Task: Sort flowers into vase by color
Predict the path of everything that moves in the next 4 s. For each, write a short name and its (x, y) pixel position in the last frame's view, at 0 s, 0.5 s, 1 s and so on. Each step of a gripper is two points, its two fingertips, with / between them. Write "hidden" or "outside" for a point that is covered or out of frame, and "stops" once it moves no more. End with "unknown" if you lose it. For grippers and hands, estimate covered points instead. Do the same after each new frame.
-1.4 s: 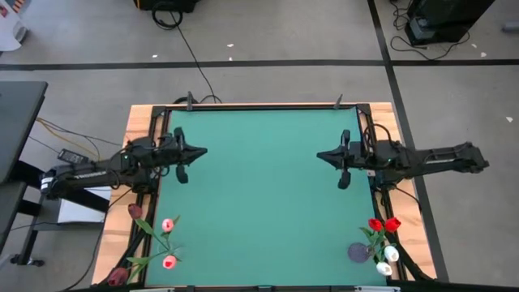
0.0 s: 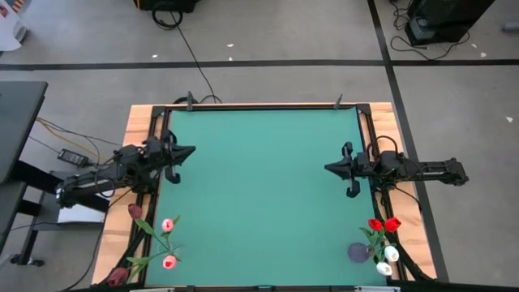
robot's left gripper: (195, 149)/(195, 149) (201, 160)/(201, 160) (201, 162)/(201, 162) (202, 165)/(202, 166) stops

